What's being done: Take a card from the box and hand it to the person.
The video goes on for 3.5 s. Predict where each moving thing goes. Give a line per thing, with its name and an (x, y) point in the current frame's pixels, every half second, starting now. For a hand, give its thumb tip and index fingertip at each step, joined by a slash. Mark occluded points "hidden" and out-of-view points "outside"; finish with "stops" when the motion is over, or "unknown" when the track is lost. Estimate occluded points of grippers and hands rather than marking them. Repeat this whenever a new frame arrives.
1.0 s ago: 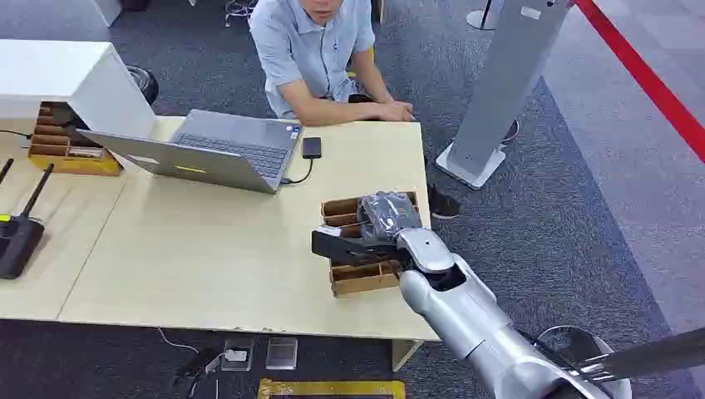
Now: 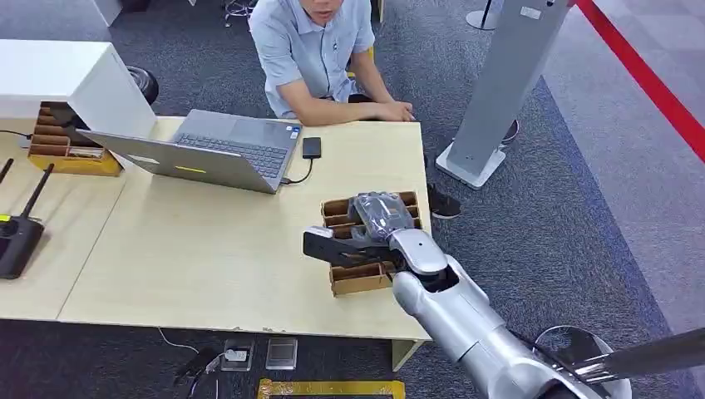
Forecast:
thin pale card: hidden hidden hidden (346, 226) (347, 221) (353, 191) (356, 150) (358, 137)
five-fingered robot hand: (354, 230)/(350, 214) (348, 230)/(346, 215) (348, 235)/(344, 220) (347, 232)/(344, 222) (348, 225)/(346, 218) (360, 197)/(358, 190) (367, 156)/(366, 149) (371, 143)/(369, 136)
human hand on the left: (402, 106)/(414, 118) (402, 106)/(414, 118) (402, 106)/(414, 118) (402, 106)/(414, 118) (402, 106)/(414, 118) (402, 106)/(414, 118) (401, 96)/(415, 101) (378, 107)/(380, 115)

